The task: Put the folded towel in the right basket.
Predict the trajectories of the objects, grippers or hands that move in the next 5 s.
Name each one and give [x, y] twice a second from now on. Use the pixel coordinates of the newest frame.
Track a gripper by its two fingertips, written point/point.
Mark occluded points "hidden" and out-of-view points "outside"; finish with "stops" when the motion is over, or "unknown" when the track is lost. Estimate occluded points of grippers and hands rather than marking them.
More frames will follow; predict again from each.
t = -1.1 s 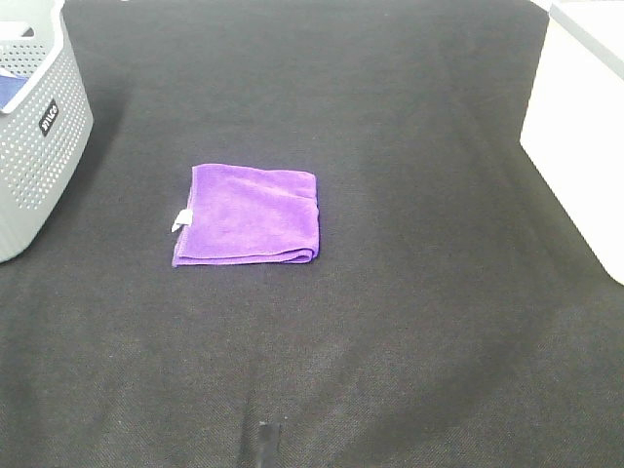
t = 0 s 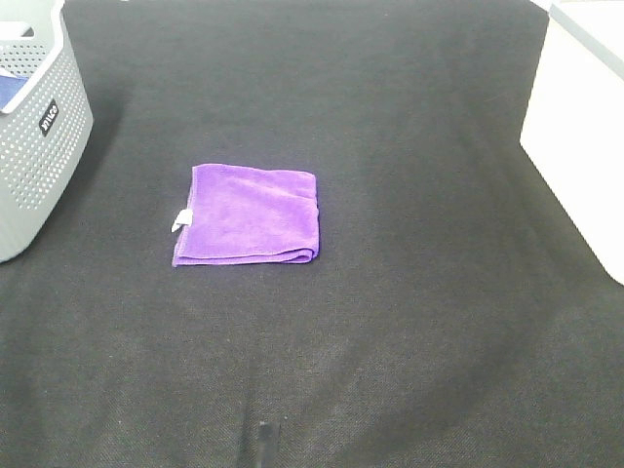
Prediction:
black robot gripper: outside outside outside outside outside outside outside [383, 110]/[458, 149] [339, 136]/[405, 174] [295, 163]/[353, 198] [257, 190]/[307, 213]

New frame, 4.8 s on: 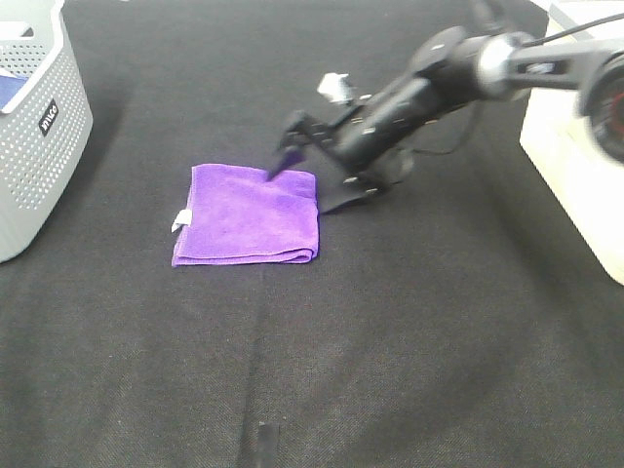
folded purple towel: [249, 214] [245, 215] [271, 205] [447, 21] hidden hidden hidden hidden hidden hidden hidden
black robot gripper: [268, 179]/[321, 213] [245, 202]/[290, 211] [280, 175]/[292, 181] outside outside outside outside outside outside outside outside

